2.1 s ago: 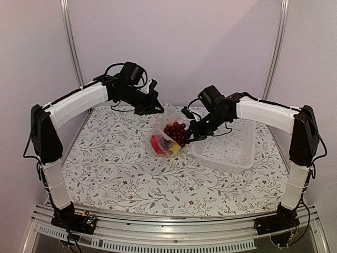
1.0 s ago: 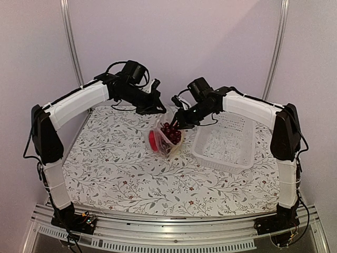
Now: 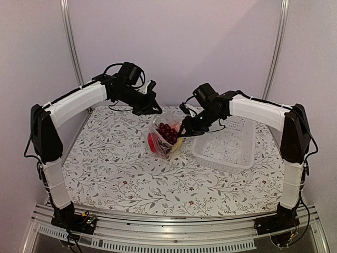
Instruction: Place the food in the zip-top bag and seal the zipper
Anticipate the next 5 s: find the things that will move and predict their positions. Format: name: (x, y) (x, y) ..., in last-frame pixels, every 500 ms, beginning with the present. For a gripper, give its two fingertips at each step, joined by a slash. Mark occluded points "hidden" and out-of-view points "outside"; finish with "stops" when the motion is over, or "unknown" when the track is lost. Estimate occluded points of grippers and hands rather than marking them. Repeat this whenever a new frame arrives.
clear zip-top bag: (165, 134) (165, 136) (166, 128) (169, 129) (169, 130) (170, 130) (170, 131) (169, 132) (164, 136) (166, 143) (166, 142)
dark red grape bunch: (167, 135) (166, 137) (166, 131) (168, 134) (168, 136) (168, 137) (168, 137) (165, 136) (161, 142) (163, 148) (162, 147)
red bell pepper: (153, 142) (153, 144) (161, 144) (165, 147) (167, 148) (169, 149) (169, 149) (164, 149) (156, 158) (156, 164) (155, 162)
yellow toy fruit: (176, 141) (176, 141) (181, 130) (181, 128) (184, 129) (185, 130) (186, 131) (184, 135) (182, 149) (183, 158) (182, 157)
orange toy fruit: (175, 129) (173, 131) (172, 121) (172, 121) hidden hidden hidden hidden (179, 140) (182, 147) (181, 146)
robot's left gripper: (161, 112)/(161, 112) (161, 114)/(161, 114) (157, 115)/(157, 115) (157, 104)/(168, 110) (178, 119)/(187, 126) (180, 118)/(185, 122) (180, 121)/(185, 124) (179, 122)/(179, 122) (173, 122)/(173, 122) (169, 127)/(169, 127) (167, 125)/(167, 125)
robot's right gripper: (179, 136)/(185, 136) (177, 135)/(178, 135) (184, 118)/(184, 118) (187, 114)/(187, 114) (185, 109)/(185, 109) (184, 112)/(184, 113) (183, 111)/(183, 111) (183, 98)/(192, 111) (199, 115)/(204, 118) (186, 115)/(186, 110) (182, 119)/(183, 114)

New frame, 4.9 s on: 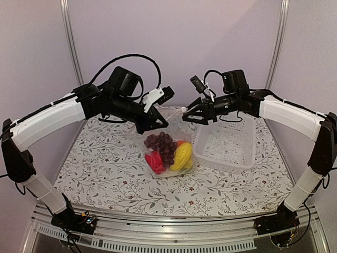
robot's left gripper: (167, 125)/(167, 125) (167, 126)/(167, 126) (154, 112)/(160, 119) (165, 89)/(171, 98) (185, 101)/(190, 109) (186, 106)/(189, 111) (187, 110)/(187, 111) (176, 113)/(176, 114) (159, 122)/(160, 122) (143, 128)/(143, 128) (136, 131)/(136, 132)
robot's right gripper: (183, 119)/(183, 113) (180, 119)/(181, 118) (185, 115)/(185, 115) (185, 115)/(185, 115) (186, 116)/(186, 116) (185, 116)/(185, 116) (186, 116)/(186, 116) (186, 116)/(186, 116) (190, 113)/(190, 113) (193, 112)/(193, 112) (193, 111)/(193, 111)

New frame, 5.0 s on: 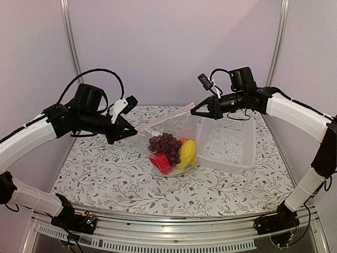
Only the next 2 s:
clear zip-top bag: (168, 140) (169, 140) (168, 125) (165, 112) (166, 142)
dark red grape bunch: (167, 146) (167, 146) (165, 129) (161, 116) (166, 150)
red bell pepper: (161, 163) (161, 163) (159, 144) (153, 121) (153, 134)
yellow toy fruit: (187, 154) (187, 153) (183, 136) (177, 118) (179, 142)
orange toy fruit: (184, 144) (184, 144) (179, 127) (172, 107) (172, 126)
robot's left gripper: (135, 131)/(136, 132) (132, 133)/(133, 134) (138, 111)/(138, 112) (137, 109)/(142, 114) (112, 89)/(130, 97)
robot's right gripper: (193, 111)/(193, 111) (193, 111)/(193, 111) (186, 90)/(186, 90) (189, 102)/(192, 102) (211, 75)/(222, 77)

